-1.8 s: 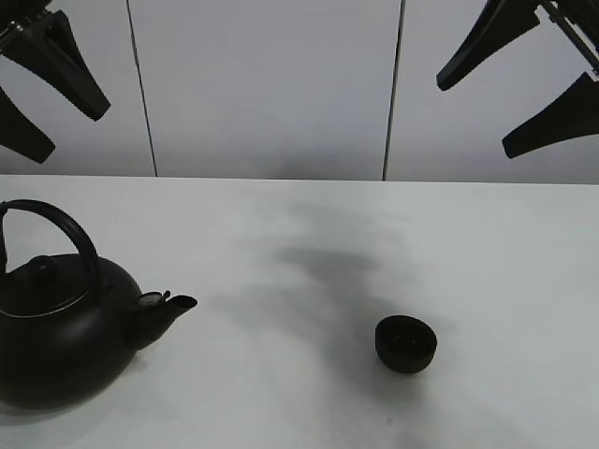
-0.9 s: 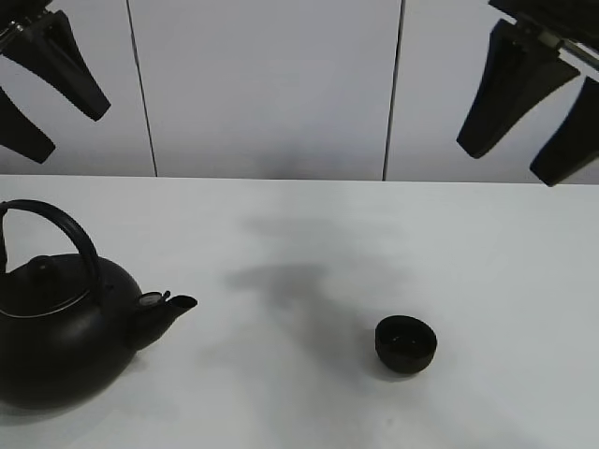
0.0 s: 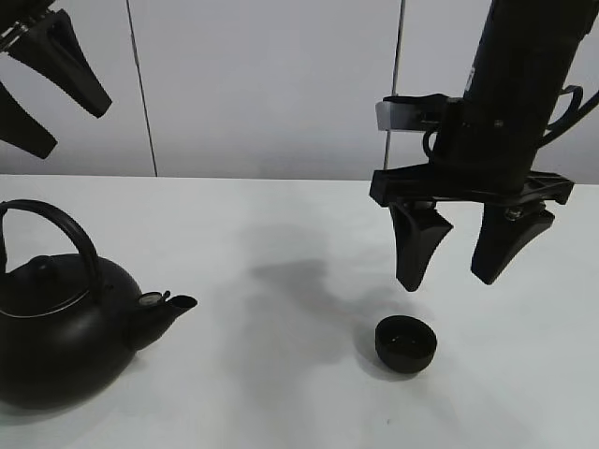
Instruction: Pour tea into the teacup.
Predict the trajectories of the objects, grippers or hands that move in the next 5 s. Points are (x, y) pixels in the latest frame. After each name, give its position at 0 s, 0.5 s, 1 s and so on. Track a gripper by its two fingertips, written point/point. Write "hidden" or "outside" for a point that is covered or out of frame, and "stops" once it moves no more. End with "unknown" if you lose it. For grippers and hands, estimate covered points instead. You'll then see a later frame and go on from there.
small black teacup: (405, 344) (405, 344) (405, 344) (405, 344) (406, 344) (398, 335) (349, 312) (280, 312) (271, 338) stops
right gripper: (409, 287)/(483, 280) (397, 300)/(468, 276) (390, 315)/(466, 288) (383, 331)/(464, 301) (384, 351)/(450, 326) (377, 355)/(430, 335) (326, 333)/(379, 313) (256, 337)/(311, 312) (248, 363)/(304, 338) (244, 365)/(301, 341) (304, 314)/(369, 293)

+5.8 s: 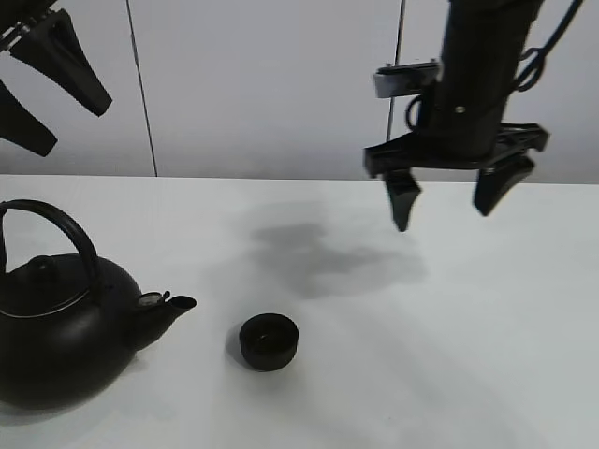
left gripper: (106, 109)/(51, 149) (106, 109)/(51, 149) (106, 109)/(51, 149) (106, 109)/(51, 149) (106, 109)/(51, 149) (106, 109)/(51, 149) (106, 109)/(51, 149) (99, 109)/(44, 143) (86, 109)/(29, 132) outside outside
right gripper: (402, 228)/(483, 212) (546, 195)/(597, 181) outside outside outside outside outside outside outside outside outside

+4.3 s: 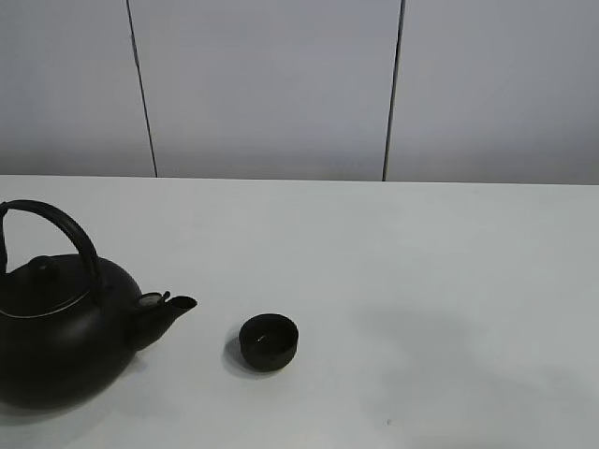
black teapot with arched handle: (64, 320) (64, 320) (64, 320) (64, 320) (64, 320) (58, 316) (53, 311) (44, 313) (54, 274) (99, 261) (100, 251)
left gripper: outside outside outside outside (10, 256)/(2, 284) (9, 245)/(1, 273) (8, 234)/(0, 262) (1, 238)/(0, 266) outside (70, 167)/(45, 196) (76, 160)/(54, 196)

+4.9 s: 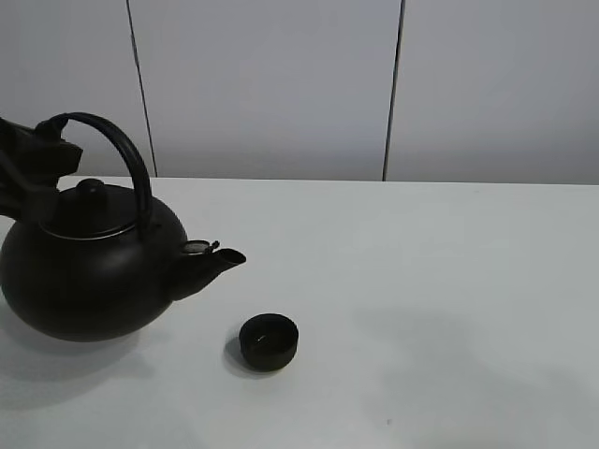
black teapot with arched handle: (102, 251) (88, 256) (91, 268) (92, 268) (90, 275) (108, 261) (114, 261) (114, 255) (113, 252) (111, 255) (109, 256)
left gripper: (79, 159)/(56, 195) (65, 165)/(44, 202) (69, 179)/(53, 214) (71, 180)/(53, 216) (72, 185)/(54, 224) (87, 173)/(71, 209) (96, 171)/(80, 208) (99, 166)/(83, 202) stops

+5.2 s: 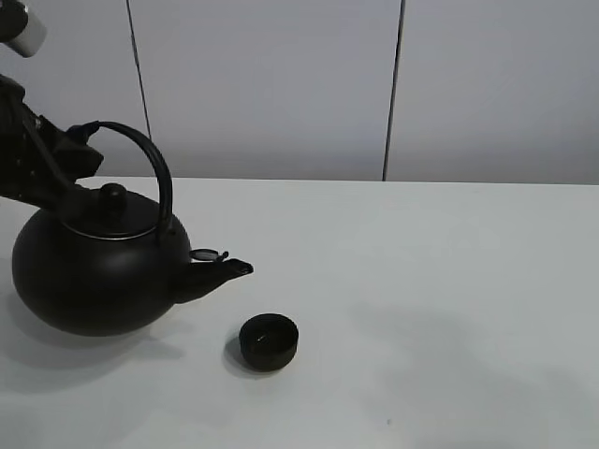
black teapot with arched handle: (110, 254) (127, 248) (140, 264) (149, 250) (140, 259) (130, 267) (124, 273) (129, 268) (135, 263) (151, 237) (121, 247)
left gripper: (99, 164)/(84, 200) (107, 161)/(98, 189) (119, 178)/(114, 204) (129, 168)/(122, 199) (125, 175)/(113, 211) (121, 182)/(104, 223) (118, 187)/(99, 230) (118, 183)/(104, 222) (119, 180)/(110, 214) (118, 158)/(114, 183) outside

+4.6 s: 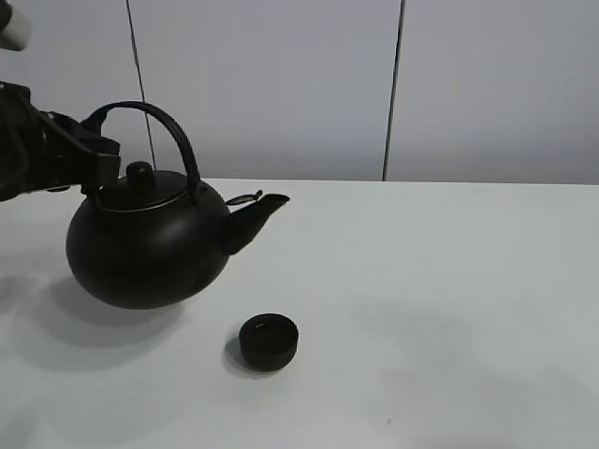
black teapot with arched handle: (156, 227) (107, 255) (58, 283) (32, 317) (34, 346) stops

